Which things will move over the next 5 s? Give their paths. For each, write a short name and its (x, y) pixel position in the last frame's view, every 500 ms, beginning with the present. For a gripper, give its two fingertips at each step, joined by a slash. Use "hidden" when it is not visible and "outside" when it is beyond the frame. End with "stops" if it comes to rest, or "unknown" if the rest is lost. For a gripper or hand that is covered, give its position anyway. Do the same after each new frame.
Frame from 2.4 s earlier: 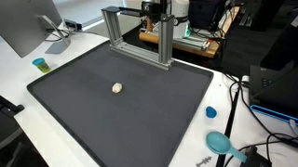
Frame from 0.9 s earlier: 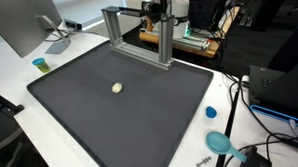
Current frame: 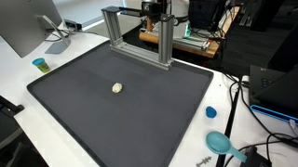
gripper: outside/(158, 2) (141, 5)/(155, 7) (142, 4)/(156, 6) (143, 4)/(156, 6) (143, 4)/(155, 6) (142, 4)/(154, 6) (142, 5)/(154, 8) (143, 6)/(153, 8) (143, 6)/(153, 8) (143, 6)/(153, 8) (143, 6)/(155, 7)

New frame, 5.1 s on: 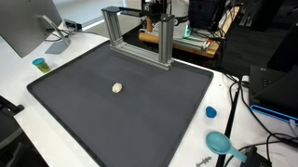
wooden roller with black grip block: (150, 24) (150, 24) (149, 24) (150, 24) (150, 24) (150, 24) (150, 24) (147, 24) (135, 22) (127, 32) (126, 33)
gripper: (143, 6)/(156, 7) (143, 7)/(153, 7) (143, 7)/(155, 7) (143, 6)/(153, 7) (145, 9)/(157, 10) (144, 10)/(153, 11) (144, 10)/(152, 11) (143, 8)/(151, 8) (128, 3)/(136, 5) (120, 16)/(128, 18) (120, 17)/(127, 18)

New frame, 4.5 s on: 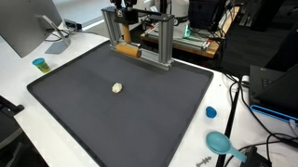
wooden roller with black grip block: (127, 32) (126, 33) (118, 54) (111, 71) (110, 73) (112, 74) (114, 74) (115, 73) (116, 72) (115, 74) (111, 77)
gripper: (120, 16)/(128, 18) (120, 16)/(128, 18) (112, 40)/(120, 43) (104, 58)/(112, 62) (104, 59)/(111, 63) (107, 60)/(115, 64) (108, 60)/(115, 64) (109, 60)/(116, 64) (111, 59)/(118, 63) (108, 61)/(114, 65) (106, 62)/(112, 67)

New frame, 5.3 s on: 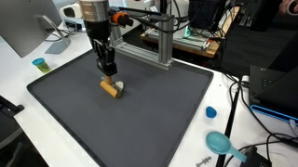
wooden roller with black grip block: (109, 79) (103, 79) (101, 75) (111, 76) (113, 76) (116, 73) (120, 69) (113, 62) (100, 52) (97, 55) (100, 59)
gripper: (103, 64)/(109, 69) (100, 66)/(105, 71) (92, 54)/(98, 58) (107, 64)/(114, 68) (106, 62)/(113, 65) (109, 59)/(116, 62) (116, 58)/(123, 61) (106, 50)/(113, 53) (88, 36)/(99, 38) (86, 43)/(99, 43) (79, 46)/(92, 46)

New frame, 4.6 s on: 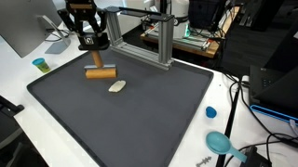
wooden roller with black grip block: (97, 56) (101, 60) (106, 64) (109, 68) (112, 70) (116, 73) (117, 74) (114, 72) (111, 71) (105, 68) (105, 68)
gripper: (86, 43)/(99, 44) (80, 47)/(93, 47) (97, 54)/(107, 51) (99, 58)/(109, 55) (107, 62)/(116, 58) (109, 65)/(118, 61) (111, 66)/(120, 62) (107, 64)/(116, 60) (105, 63)/(114, 59) (99, 61)/(107, 58) (95, 58)/(104, 55)

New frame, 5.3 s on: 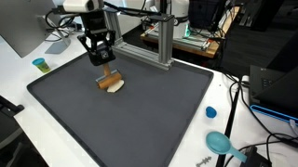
wooden roller with black grip block: (106, 68) (114, 72) (119, 75) (115, 67) (111, 56) (118, 58) (117, 59) (115, 61) (114, 65) (113, 68) (112, 70)
gripper: (99, 59)/(108, 56) (106, 62)/(114, 59) (113, 67)/(121, 63) (107, 56)/(117, 53) (104, 46)/(114, 43) (108, 47)/(119, 45) (111, 50)/(121, 50) (108, 51)/(118, 51) (103, 57)/(113, 58) (103, 62)/(112, 63) (104, 61)/(113, 62)

